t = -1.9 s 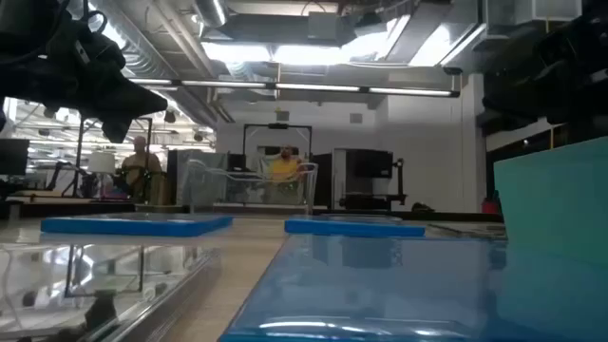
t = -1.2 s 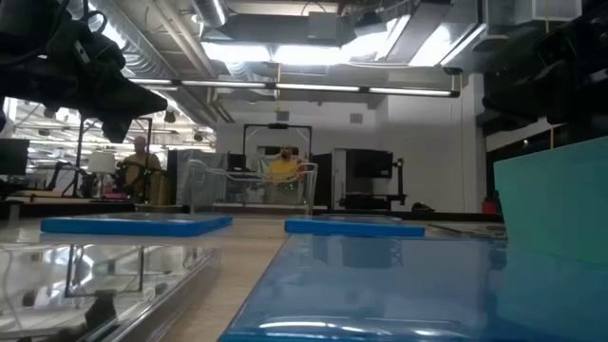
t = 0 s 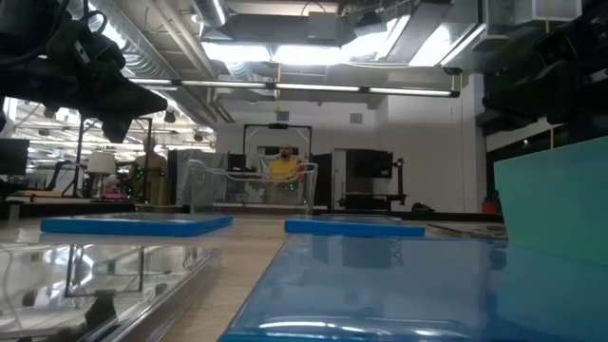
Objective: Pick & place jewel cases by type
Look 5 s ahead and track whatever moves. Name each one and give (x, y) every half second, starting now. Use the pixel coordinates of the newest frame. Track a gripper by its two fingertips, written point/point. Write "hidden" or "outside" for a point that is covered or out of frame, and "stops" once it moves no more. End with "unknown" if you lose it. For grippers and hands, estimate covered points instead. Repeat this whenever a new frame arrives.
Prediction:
robot's left gripper: (167, 108)/(166, 107) (167, 108)/(166, 107) (167, 108)/(166, 107) (167, 108)/(167, 107) (167, 108)/(166, 107) (167, 108)/(167, 107) (167, 108)/(166, 107) (167, 108)/(166, 107) (168, 104)/(167, 103) (163, 27)/(163, 25) outside
robot's right gripper: (490, 100)/(486, 102) (490, 100)/(486, 102) (490, 100)/(486, 102) (490, 100)/(486, 102) (490, 100)/(486, 102) (490, 100)/(486, 102) (490, 100)/(486, 102) (490, 93)/(486, 97) (479, 70)/(476, 75) (432, 6)/(430, 11) outside

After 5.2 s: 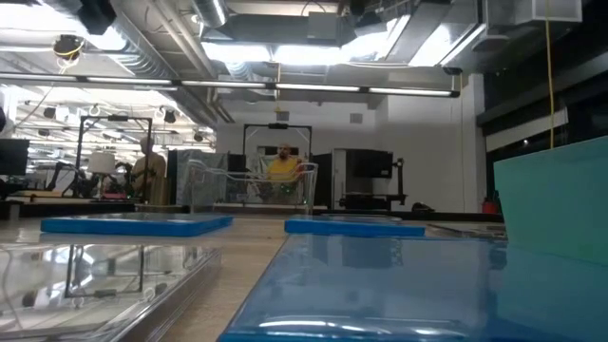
blue Blu-ray case: (141, 223) (141, 223) (141, 223) (141, 223) (141, 223) (141, 223) (141, 223) (142, 224) (147, 221) (153, 213) (158, 203)
robot's left gripper: outside (106, 41)/(106, 39) (89, 134)/(89, 131) (99, 172)/(102, 161) (123, 168)/(131, 152) (121, 174)/(131, 161) (102, 212)/(116, 202) (110, 223)/(124, 214) (125, 223)/(138, 213) (135, 210)/(148, 200) (164, 169)/(176, 157)
robot's right gripper: outside (281, 69)/(282, 73) (277, 138)/(278, 140) (267, 182)/(268, 183) (243, 200)/(244, 201) (234, 196)/(235, 197) (234, 196)/(235, 197) (237, 225)/(238, 225) stops

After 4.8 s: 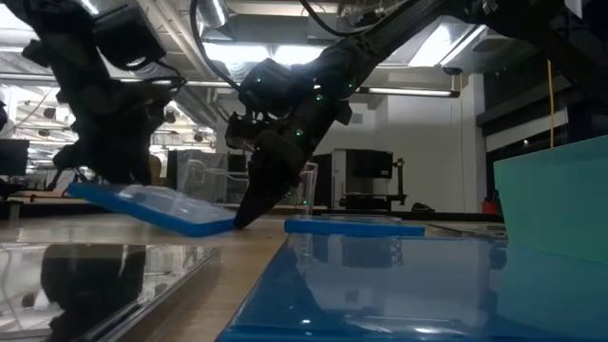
blue Blu-ray case: (157, 208) (161, 196) (165, 185) (190, 127) (222, 58) (252, 26) (282, 3) hidden hidden hidden hidden
robot's left gripper: (138, 191)/(150, 182) (173, 169)/(185, 156) (166, 174)/(171, 170) (190, 119)/(191, 117) (220, 35)/(220, 32) outside outside outside outside outside outside
robot's right gripper: (237, 228)/(237, 229) (233, 226)/(233, 227) (238, 226)/(238, 227) (283, 164)/(283, 165) (318, 91)/(319, 92) (372, 57)/(372, 57) outside outside outside outside outside

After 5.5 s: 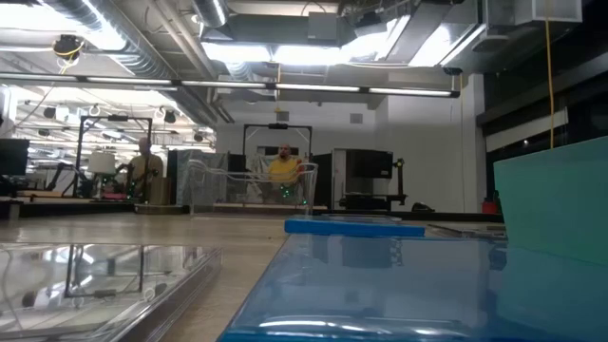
blue Blu-ray case: hidden hidden hidden hidden (357, 2) hidden hidden hidden (445, 19) (484, 31) (550, 50)

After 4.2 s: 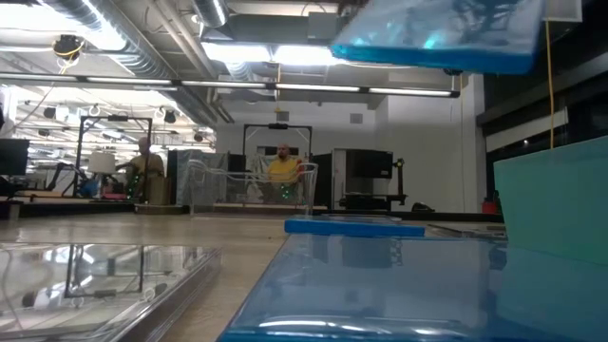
blue Blu-ray case: (445, 19) (510, 38) (576, 58) (594, 88) (599, 109) (585, 62) (568, 30) hidden hidden hidden hidden

